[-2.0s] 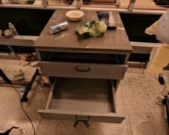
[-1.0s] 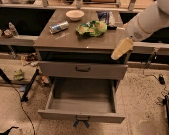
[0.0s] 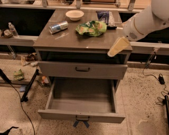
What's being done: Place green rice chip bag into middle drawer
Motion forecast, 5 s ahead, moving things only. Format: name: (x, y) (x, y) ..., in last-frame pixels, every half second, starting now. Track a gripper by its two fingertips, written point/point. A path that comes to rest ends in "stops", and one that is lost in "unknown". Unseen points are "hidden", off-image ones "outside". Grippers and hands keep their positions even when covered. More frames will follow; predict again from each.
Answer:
green rice chip bag: (91, 28) (91, 28) (91, 28) (91, 28) (91, 28) (91, 28) (89, 28) (92, 31) (96, 31) (93, 41) (91, 48)
robot gripper: (110, 54)/(122, 25) (103, 46)/(117, 18) (98, 39)/(111, 16) (95, 34)/(106, 15) (94, 31)/(102, 17) (94, 30)/(99, 21) (92, 29)/(94, 26) (95, 28)/(97, 25) (100, 26)/(101, 23) (97, 36)/(99, 33) (96, 42)/(97, 40)

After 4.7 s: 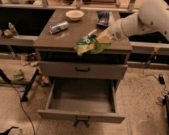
green rice chip bag: (92, 45) (90, 54) (87, 70) (86, 78) (85, 86) (86, 87) (91, 89) (90, 91) (89, 94) (90, 101) (91, 104)
robot gripper: (97, 39)/(98, 36) (95, 48)/(96, 45) (92, 65)/(93, 63) (91, 73)/(91, 71) (90, 81)/(90, 79) (91, 82)/(91, 80) (94, 85)/(95, 83) (94, 88)/(95, 86) (93, 92)/(93, 90) (89, 95)/(91, 93) (86, 95)/(90, 93)

